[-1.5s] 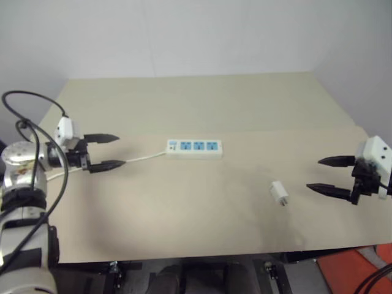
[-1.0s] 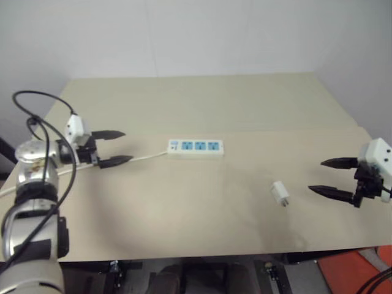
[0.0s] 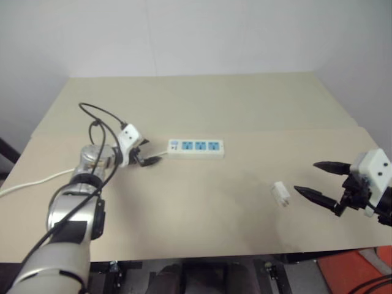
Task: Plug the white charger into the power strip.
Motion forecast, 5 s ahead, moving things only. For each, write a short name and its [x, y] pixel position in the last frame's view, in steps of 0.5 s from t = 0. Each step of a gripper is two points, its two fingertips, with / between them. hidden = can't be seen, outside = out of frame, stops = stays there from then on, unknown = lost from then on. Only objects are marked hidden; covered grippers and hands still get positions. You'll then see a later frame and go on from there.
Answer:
white power strip with blue sockets: [195, 149] [196, 149] [196, 149] [199, 155] [196, 165] [195, 172] stops
left gripper: [149, 141]/[162, 158] [154, 149]/[163, 161] [158, 156]/[163, 163] [161, 164]/[164, 168] [157, 176]/[160, 180] [158, 178]/[161, 186] [162, 161]/[166, 180] [166, 155]/[171, 178] [172, 160]/[177, 183] [174, 162]/[180, 184] [175, 163]/[181, 184]
right gripper: [313, 164]/[293, 187] [310, 164]/[290, 185] [307, 164]/[287, 184] [299, 165]/[279, 184] [288, 164]/[270, 183] [285, 163]/[267, 182] [293, 160]/[274, 179] [300, 159]/[280, 178] [301, 158]/[279, 179] [303, 159]/[281, 179] [304, 159]/[282, 179]

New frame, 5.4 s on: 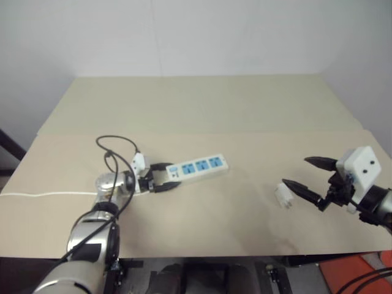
white power strip with blue sockets: [197, 169] [205, 179] [212, 183] [217, 186] [217, 186] [217, 186] [217, 186] [215, 186] [213, 186] stops
white charger: [284, 195] [285, 195] [285, 195] [285, 195] [285, 195] [285, 195] [284, 192] [275, 177] [266, 162] [249, 141] [228, 147]
left gripper: [175, 165]/[181, 183] [182, 170]/[186, 190] [188, 172]/[191, 194] [194, 175]/[195, 196] [194, 175]/[195, 196] [194, 175]/[195, 197] [193, 175]/[195, 197] [192, 175]/[193, 197] [191, 175]/[192, 197] stops
right gripper: [304, 159]/[282, 179] [318, 146]/[293, 154] [302, 160]/[287, 167] [285, 175]/[279, 179] [278, 180]/[272, 185] [276, 184]/[269, 190] [274, 184]/[267, 190] [267, 170]/[261, 175] [261, 156]/[256, 160] [248, 136]/[243, 139] [228, 140]/[224, 146]

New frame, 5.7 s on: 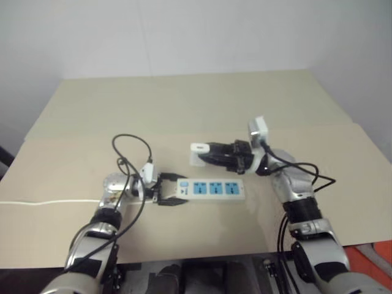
white charger: [199, 155] [197, 165] [195, 174] [197, 177] [199, 177] [199, 177] [199, 178] [198, 179] stops
right gripper: [200, 146]/[198, 156] [198, 156]/[195, 166] [196, 165]/[193, 175] [197, 168]/[195, 178] [200, 168]/[197, 178] [200, 169]/[198, 179] [200, 170]/[198, 181] [199, 171]/[196, 182] stops

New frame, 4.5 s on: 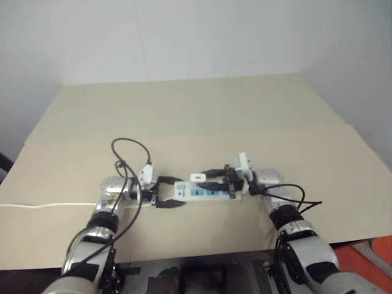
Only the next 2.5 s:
left gripper: [185, 181]/[186, 203] [184, 181]/[186, 203] [183, 181]/[185, 203] [172, 172]/[172, 197] [160, 163]/[159, 192] [136, 168]/[133, 197]
right gripper: [199, 173]/[197, 184] [199, 171]/[197, 185] [200, 166]/[200, 189] [221, 160]/[220, 184] [243, 154]/[241, 179] [277, 161]/[279, 189]

